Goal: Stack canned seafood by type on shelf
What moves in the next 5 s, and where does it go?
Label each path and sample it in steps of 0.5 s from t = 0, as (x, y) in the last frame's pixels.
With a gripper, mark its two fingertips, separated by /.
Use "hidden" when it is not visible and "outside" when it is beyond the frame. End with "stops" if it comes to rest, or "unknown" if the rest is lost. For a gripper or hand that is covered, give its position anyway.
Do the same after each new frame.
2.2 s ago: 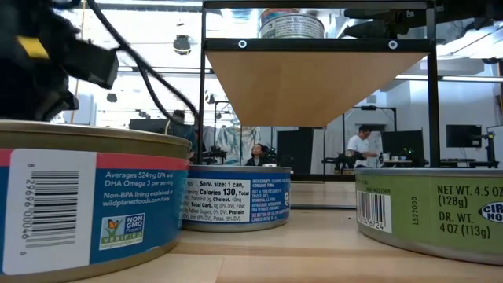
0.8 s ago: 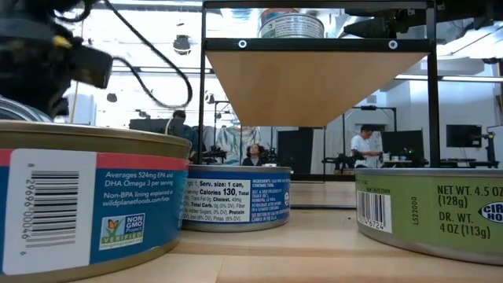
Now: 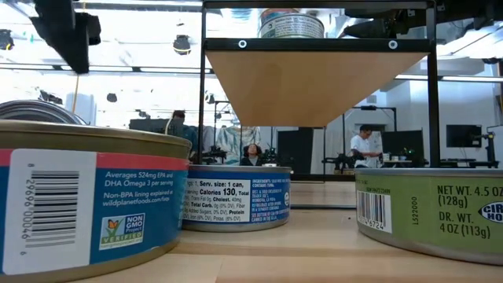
teal seafood can: (35, 155) (17, 155) (30, 149) (83, 60) (189, 0) hidden hidden hidden hidden hidden (273, 2)
robot's left gripper: (84, 73)/(69, 38) (56, 126)/(33, 125) (24, 136)/outside (86, 42)/(71, 34) outside outside outside outside outside outside outside
robot's right gripper: (344, 14)/(343, 31) (344, 14)/(343, 32) (344, 14)/(343, 32) (344, 14)/(343, 31) (345, 18)/(343, 36) (348, 20)/(346, 39) (350, 17)/(347, 36) (356, 17)/(351, 36) stops

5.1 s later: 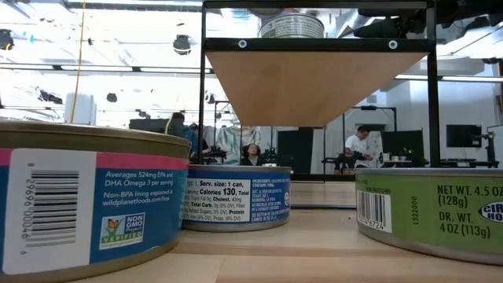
teal seafood can: (273, 2) (279, 17) (281, 22) (282, 26) (283, 30) stops
blue and pink Wild Planet can: (80, 200) (80, 200) (80, 200) (80, 200) (80, 200) (80, 200) (80, 200) (80, 200) (66, 181) (69, 175) (78, 174)
robot's left gripper: outside (274, 12)/(270, 24) (268, 19)/(265, 33) (260, 14)/(257, 27) (262, 17)/(259, 28) (189, 11)/outside outside (104, 99)/outside (69, 146)/(28, 165) (82, 70)/(71, 74) (83, 124)/(90, 120)

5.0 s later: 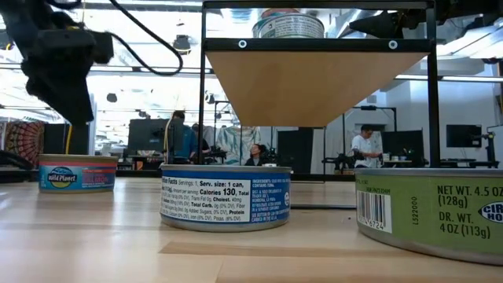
blue and pink Wild Planet can: (78, 174) (78, 174) (90, 170) (105, 166) (120, 162) (128, 161) (135, 160) (137, 161) (126, 161) stops
robot's left gripper: (83, 124)/(90, 120) (97, 138)/(100, 136) (98, 158)/(98, 158) (94, 172)/(94, 172) (79, 176)/(79, 176) (120, 132)/(120, 132) (153, 115)/(150, 110) (161, 137)/(137, 134) (144, 156)/(119, 153) (144, 128)/(117, 127) (147, 135)/(109, 132)
robot's right gripper: (353, 5)/(349, 26) (353, 6)/(348, 26) (353, 6)/(348, 27) (352, 5)/(348, 26) (352, 6)/(348, 26) (352, 6)/(348, 26) (346, 16)/(343, 35) (339, 32)/(337, 49) stops

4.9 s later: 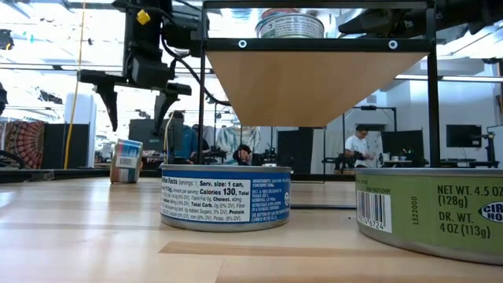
blue and pink Wild Planet can: (127, 161) (127, 161) (127, 160) (104, 130) (171, 58) hidden hidden hidden hidden hidden hidden
robot's left gripper: (150, 131)/(112, 129) (143, 151)/(106, 143) (131, 149)/(111, 145) (106, 117)/(87, 114) (164, 58)/(157, 57) outside outside (265, 3)/outside (270, 0)/outside (269, 7)/outside (267, 7)/outside
robot's right gripper: (338, 31)/(337, 49) (339, 32)/(337, 50) (339, 32)/(337, 50) (339, 32)/(337, 49) (338, 30)/(337, 47) (338, 30)/(337, 48) (338, 30)/(337, 48) (338, 27)/(336, 45) (338, 27)/(336, 45) (337, 25)/(336, 44) outside

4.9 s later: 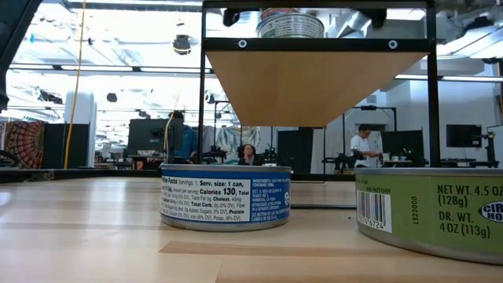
robot's left gripper: (267, 8)/outside (265, 8)/outside (266, 6)/outside (269, 7)/outside (266, 12)/outside (266, 12)/outside (265, 12)/outside outside outside (206, 38)/(200, 13) (198, 58)/(192, 37)
robot's right gripper: outside/(334, 6) outside/(308, 1) outside outside/(288, 11) outside/(296, 11) outside/(301, 17) outside/(305, 7) outside/(317, 11) (343, 27)/(347, 44) (413, 115)/(423, 121) (453, 152)/(471, 145)

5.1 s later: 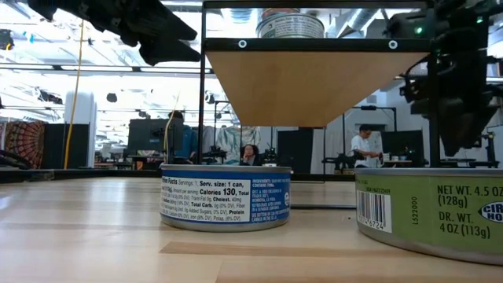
silver can with green and white label: hidden hidden hidden hidden hidden hidden (468, 162) (445, 163) (428, 164) (406, 164) (410, 164)
robot's left gripper: (200, 56)/(195, 38) (198, 63)/(194, 48) (195, 68)/(191, 52) stops
robot's right gripper: (451, 154)/(468, 146) (458, 175)/(470, 164) (469, 171)/(475, 163) (472, 183)/(476, 177) (477, 181)/(472, 177) (489, 188)/(487, 186) outside outside outside (410, 120)/(424, 123) (393, 148)/(411, 141)

